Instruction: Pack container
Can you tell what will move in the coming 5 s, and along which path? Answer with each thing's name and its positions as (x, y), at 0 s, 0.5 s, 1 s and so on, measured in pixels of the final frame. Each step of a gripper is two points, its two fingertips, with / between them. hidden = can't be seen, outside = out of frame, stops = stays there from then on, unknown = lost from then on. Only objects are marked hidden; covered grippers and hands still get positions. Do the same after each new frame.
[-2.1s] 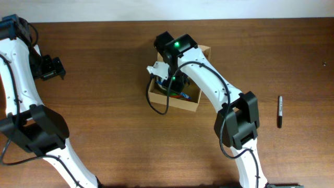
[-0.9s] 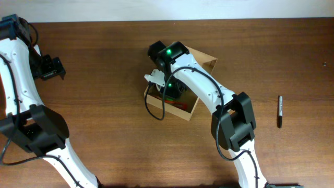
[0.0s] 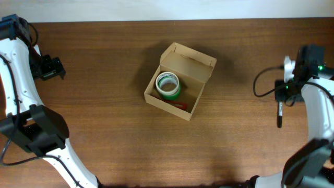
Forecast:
black and white marker: (280, 112) (280, 112) (275, 94) (268, 65) (248, 48) (188, 75) (170, 92) hidden hidden hidden hidden
robot's left gripper: (36, 91)/(63, 80) (36, 91)/(63, 80) (36, 91)/(64, 80) (36, 91)/(64, 80) (36, 91)/(64, 80) (36, 91)/(64, 80) (36, 91)/(64, 80) (36, 91)/(64, 80) (36, 91)/(64, 80) (35, 88)/(63, 76) (65, 71)/(68, 70)
robot's right gripper: (278, 98)/(290, 98) (277, 107)/(289, 108) (276, 113)/(284, 115) (275, 105)/(276, 105) (240, 30)/(240, 30) (178, 74)/(178, 74) (170, 91)/(170, 91) (170, 101)/(170, 100) (168, 105)/(171, 100) (196, 49)/(204, 45) (248, 80)/(252, 81)

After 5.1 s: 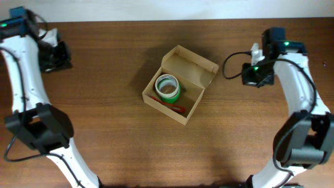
cardboard box with hinged lid: (181, 85) (181, 85) (171, 81) (170, 81) (170, 81) (170, 80) (169, 77) (169, 76) (167, 78) (167, 85) (167, 87)
robot's left gripper: (73, 66)/(73, 66) (106, 57)/(109, 56) (107, 56)/(113, 56) (130, 70)/(130, 70) (146, 60)/(146, 60) (149, 59)/(149, 59) (151, 56)/(151, 56) (150, 38)/(150, 38) (150, 38)/(150, 38) (147, 39)/(147, 39) (116, 52)/(116, 52)
robot's right gripper: (244, 83)/(245, 83) (216, 77)/(216, 77) (195, 65)/(195, 65) (210, 72)/(210, 72) (202, 71)/(202, 71) (197, 64)/(197, 64) (190, 59)/(190, 59) (189, 46)/(189, 46) (188, 45)/(188, 45) (188, 42)/(188, 42) (203, 47)/(203, 47)

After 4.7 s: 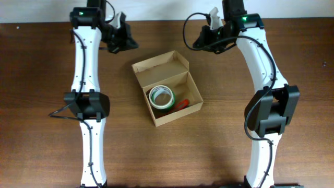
cardboard box with hinged lid: (168, 88) (167, 87) (169, 87) (173, 86) (174, 86) (174, 84) (174, 77) (175, 73) (176, 81) (176, 86) (175, 86)
robot's left gripper: (138, 45)/(138, 45) (112, 55)/(112, 55) (126, 75)/(126, 75) (148, 62)/(148, 62) (149, 63)/(149, 63) (156, 65)/(156, 65) (159, 55)/(159, 55) (161, 38)/(161, 38) (162, 49)/(162, 49) (155, 39)/(155, 39) (112, 30)/(112, 30)
robot's right gripper: (194, 46)/(194, 46) (206, 51)/(206, 51) (206, 59)/(206, 59) (206, 60)/(206, 60) (205, 69)/(205, 69) (200, 67)/(200, 67) (191, 60)/(191, 60) (198, 49)/(198, 49) (196, 50)/(196, 50) (199, 49)/(199, 49) (242, 69)/(242, 69)

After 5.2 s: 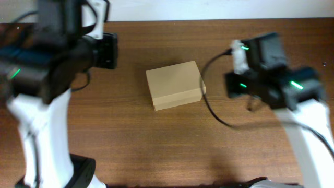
robot's left gripper: (114, 47)/(114, 47) (149, 78)/(149, 78) (158, 93)/(158, 93) (156, 92)/(156, 92) (101, 22)/(105, 22) (47, 18)/(84, 15) stops
robot's right gripper: (228, 78)/(228, 78) (202, 85)/(202, 85) (199, 90)/(199, 90) (199, 87)/(199, 87) (254, 28)/(254, 28) (261, 17)/(297, 19) (259, 29)/(295, 32) (259, 30)/(295, 32) (265, 18)/(303, 21) (315, 60)/outside (268, 105)/(304, 108)

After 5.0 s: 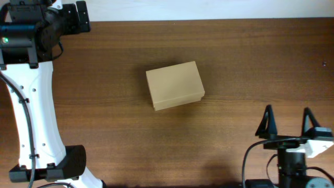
robot's left gripper: (47, 18)/(84, 15) (47, 18)/(84, 15) (47, 18)/(84, 15) (47, 18)/(84, 15) (48, 23)/(85, 21) (54, 112)/(92, 109) (49, 107)/(86, 102) (72, 113)/(102, 109) (78, 119)/(106, 115) stops
robot's right gripper: (268, 105)/(304, 108) (255, 106)/(285, 110) (246, 110)/(274, 113) (244, 111)/(271, 114) stops

